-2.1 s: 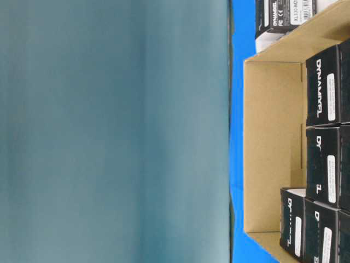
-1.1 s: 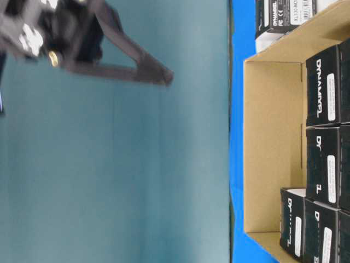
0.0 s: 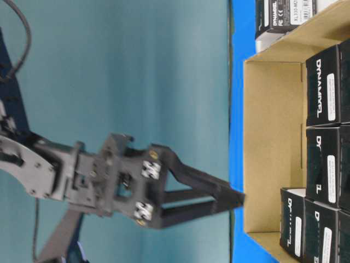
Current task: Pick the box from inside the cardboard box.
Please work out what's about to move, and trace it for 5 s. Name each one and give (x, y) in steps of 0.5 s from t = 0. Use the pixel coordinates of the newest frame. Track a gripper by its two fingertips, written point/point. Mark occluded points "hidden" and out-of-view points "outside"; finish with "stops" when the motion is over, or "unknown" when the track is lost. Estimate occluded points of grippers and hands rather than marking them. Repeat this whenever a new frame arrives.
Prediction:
small black and white Dynamixel box: (302, 223) (302, 223) (302, 223) (299, 222) (295, 220) (275, 197) (225, 140) (175, 82) (174, 36) (250, 6) (288, 1)
black robot gripper: (244, 199)/(238, 199) (287, 221)/(277, 217) (301, 229)/(288, 219) (298, 228)/(287, 219) (300, 225)/(288, 217) (286, 199)/(273, 194) (238, 141)/(228, 140) (190, 83)/(184, 86) (161, 48)/(156, 54) outside outside

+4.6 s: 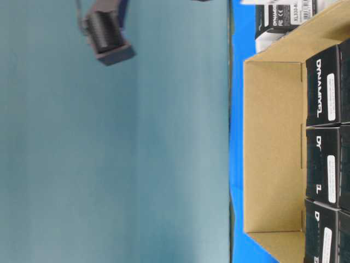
small black and white Dynamixel box: (265, 0) (294, 1) (305, 3) stops
black robot gripper: outside outside (285, 1)/(277, 7) (289, 1)/(277, 13) (265, 5)/(251, 23) (199, 16)/(191, 32) (140, 16)/(137, 26) (87, 0)/(81, 4) outside outside outside

